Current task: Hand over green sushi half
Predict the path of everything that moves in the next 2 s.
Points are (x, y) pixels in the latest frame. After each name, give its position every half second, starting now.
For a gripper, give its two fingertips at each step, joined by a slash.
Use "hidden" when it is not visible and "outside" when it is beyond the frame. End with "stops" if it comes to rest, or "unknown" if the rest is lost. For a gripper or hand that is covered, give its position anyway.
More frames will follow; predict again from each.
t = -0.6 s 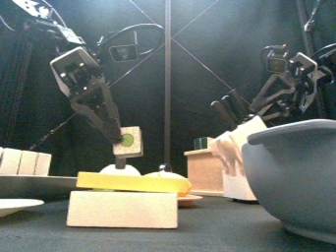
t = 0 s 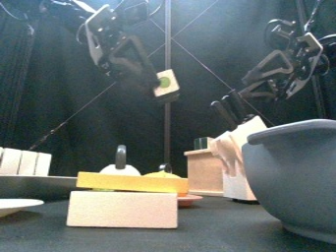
green sushi half: (166, 86) (195, 76) (207, 73) (214, 71) (221, 69)
left gripper: (157, 85)/(160, 98) (188, 74)/(187, 91) (200, 71)/(197, 87) (207, 69)/(204, 85) (214, 68)/(210, 83)
right gripper: (243, 80)/(238, 94) (232, 65)/(225, 81) (228, 61)/(221, 79) (225, 61)/(219, 81) (223, 60)/(217, 82)

